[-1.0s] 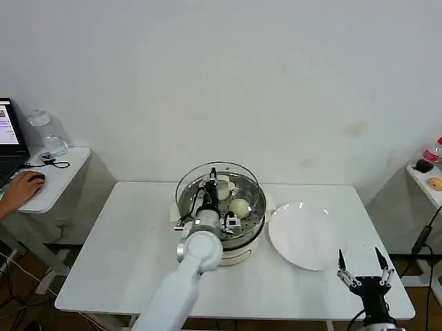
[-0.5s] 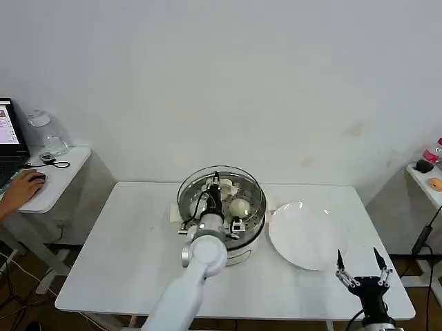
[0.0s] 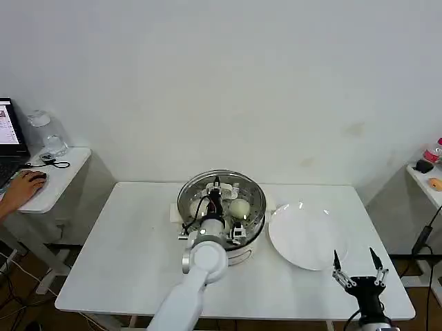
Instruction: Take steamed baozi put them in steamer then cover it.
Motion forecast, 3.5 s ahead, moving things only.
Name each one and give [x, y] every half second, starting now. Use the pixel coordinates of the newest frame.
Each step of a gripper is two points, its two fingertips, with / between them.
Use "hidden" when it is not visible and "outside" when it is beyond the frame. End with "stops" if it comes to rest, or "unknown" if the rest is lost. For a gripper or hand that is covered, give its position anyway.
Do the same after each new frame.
robot's left gripper: [222, 179]/[222, 179] [226, 182]/[226, 182] [223, 173]/[224, 191] [221, 176]/[225, 194] [203, 181]/[211, 200] [149, 198]/[177, 212] [108, 244]/[139, 245] [100, 265]/[131, 263]
robot's right gripper: [338, 247]/[369, 246] [337, 248]/[368, 246] [335, 248]/[366, 246] [333, 249]/[363, 247] [330, 252]/[360, 249] [323, 257]/[351, 254] [316, 268]/[343, 263] [311, 273]/[338, 268]

